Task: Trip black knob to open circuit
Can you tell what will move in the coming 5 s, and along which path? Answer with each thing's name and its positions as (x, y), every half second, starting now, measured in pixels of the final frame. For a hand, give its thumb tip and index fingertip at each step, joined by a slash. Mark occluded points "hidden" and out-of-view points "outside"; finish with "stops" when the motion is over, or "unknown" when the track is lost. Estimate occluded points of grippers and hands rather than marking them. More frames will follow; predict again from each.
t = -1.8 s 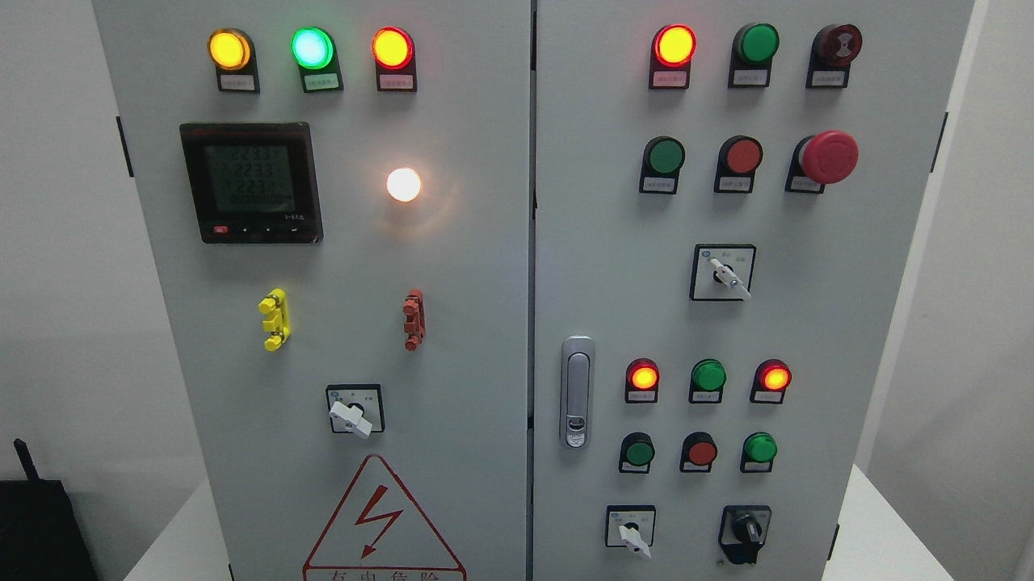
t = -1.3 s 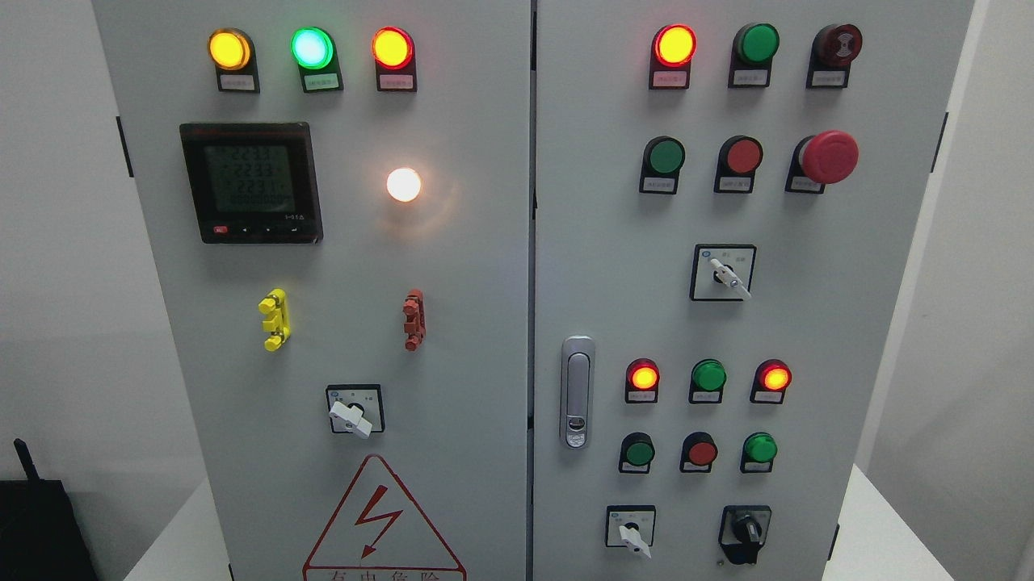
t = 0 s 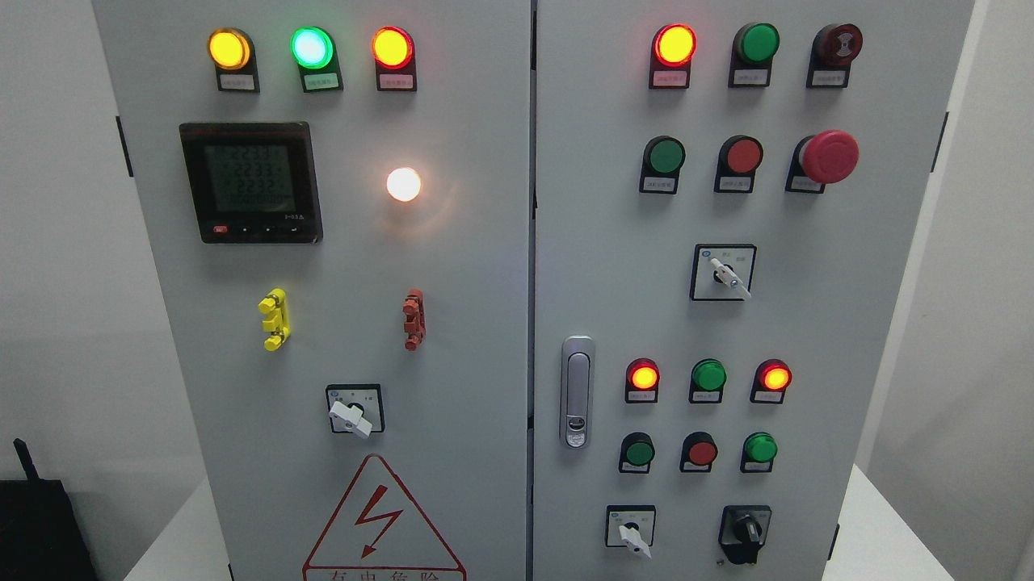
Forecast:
right robot hand: outside outside (775, 579)/(775, 573) (772, 579)/(772, 565) (770, 579)/(770, 556) (768, 579)/(768, 554) (764, 579)/(764, 554) (759, 579)/(759, 555) stops

